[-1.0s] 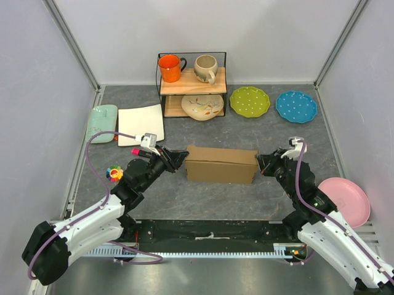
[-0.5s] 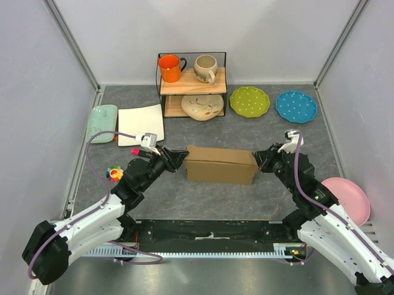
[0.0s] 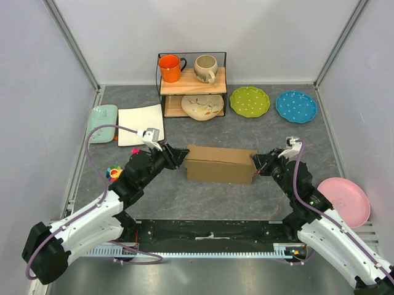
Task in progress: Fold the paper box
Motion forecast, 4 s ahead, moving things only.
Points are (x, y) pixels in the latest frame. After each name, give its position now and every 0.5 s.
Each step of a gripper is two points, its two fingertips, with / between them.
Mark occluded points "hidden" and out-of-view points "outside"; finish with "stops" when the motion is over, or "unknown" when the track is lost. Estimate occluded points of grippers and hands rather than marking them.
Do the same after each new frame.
brown cardboard box: (221, 164) (221, 165) (220, 168) (221, 176) (223, 205) (223, 206) (225, 200) (218, 176) (214, 162)
robot's left gripper: (184, 148)/(188, 149) (189, 151)/(191, 151) (187, 162)/(188, 163) (174, 166)/(178, 170) (174, 168)/(179, 169) (183, 187)/(190, 187) (189, 190)/(192, 190) (186, 158)/(188, 157) (182, 145)/(188, 143)
robot's right gripper: (251, 155)/(251, 155) (251, 155)/(251, 155) (247, 161)/(249, 161) (249, 170)/(258, 167) (249, 166)/(262, 168) (243, 179)/(260, 184) (243, 182)/(253, 186) (239, 162)/(248, 166) (235, 143)/(245, 149)

